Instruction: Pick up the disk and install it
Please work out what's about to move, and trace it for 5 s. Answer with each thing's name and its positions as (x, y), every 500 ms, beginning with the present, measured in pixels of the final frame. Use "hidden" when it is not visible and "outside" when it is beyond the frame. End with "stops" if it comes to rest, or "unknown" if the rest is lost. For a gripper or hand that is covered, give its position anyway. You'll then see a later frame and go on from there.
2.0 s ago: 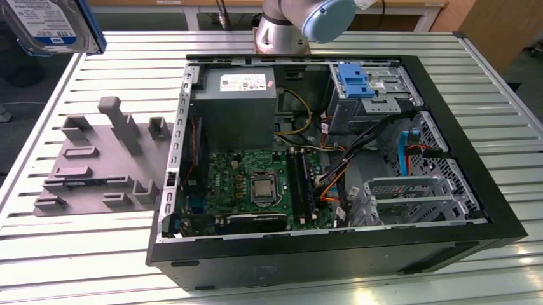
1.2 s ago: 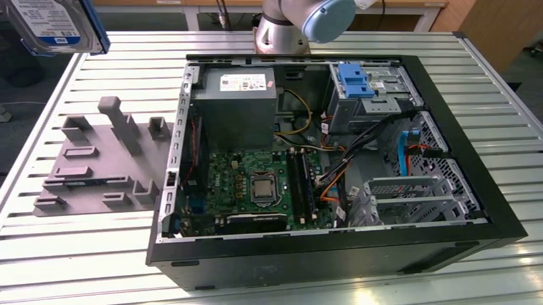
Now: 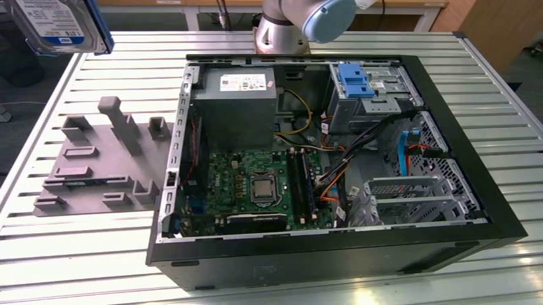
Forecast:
hard disk in blue caddy: (59, 20) (60, 20) (62, 20) (65, 20) (67, 20) (71, 20) (75, 20) (79, 20) stops

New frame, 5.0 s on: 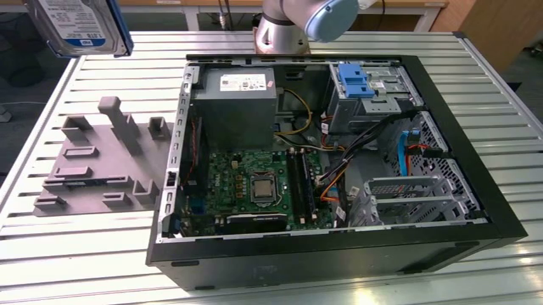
hard disk in blue caddy: (79, 22) (79, 22) (80, 23) (81, 23) (86, 23) (91, 23) (95, 23) (99, 23) (102, 23) (106, 23) (109, 23)

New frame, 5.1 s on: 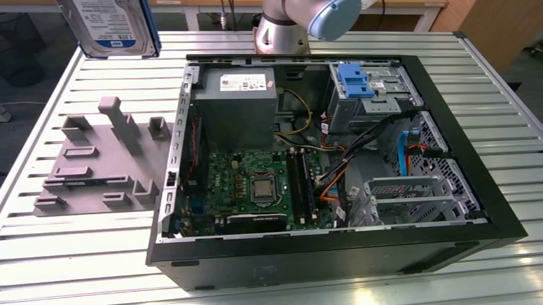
hard disk in blue caddy: (109, 23) (113, 23) (116, 23) (120, 23) (123, 23) (128, 23) (133, 23) (138, 23) (143, 23) (147, 23) (152, 23)

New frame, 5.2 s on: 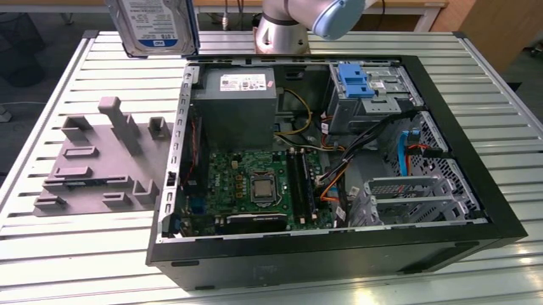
hard disk in blue caddy: (154, 23) (158, 23) (163, 23) (166, 23) (170, 23) (170, 24) (173, 25) (179, 25) (187, 25) (195, 25) (202, 25)

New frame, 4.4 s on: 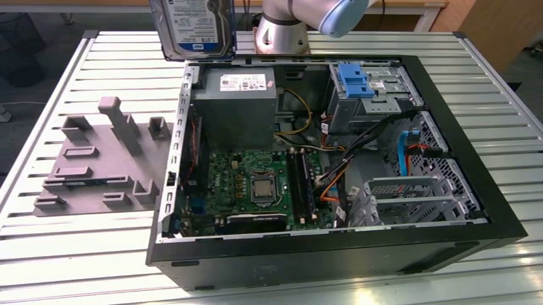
hard disk in blue caddy: (193, 25) (200, 25) (207, 25) (213, 25) (220, 25) (225, 25) (229, 25) stops

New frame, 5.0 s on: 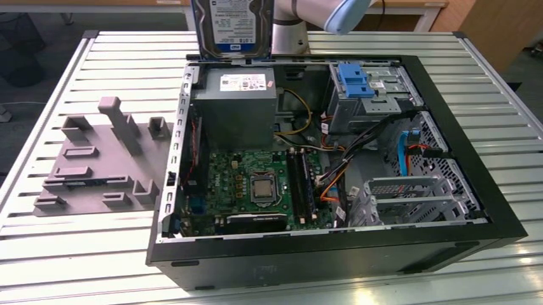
hard disk in blue caddy: (232, 25) (233, 26) (235, 27) (240, 27) (245, 27) (250, 26) (253, 26) stops

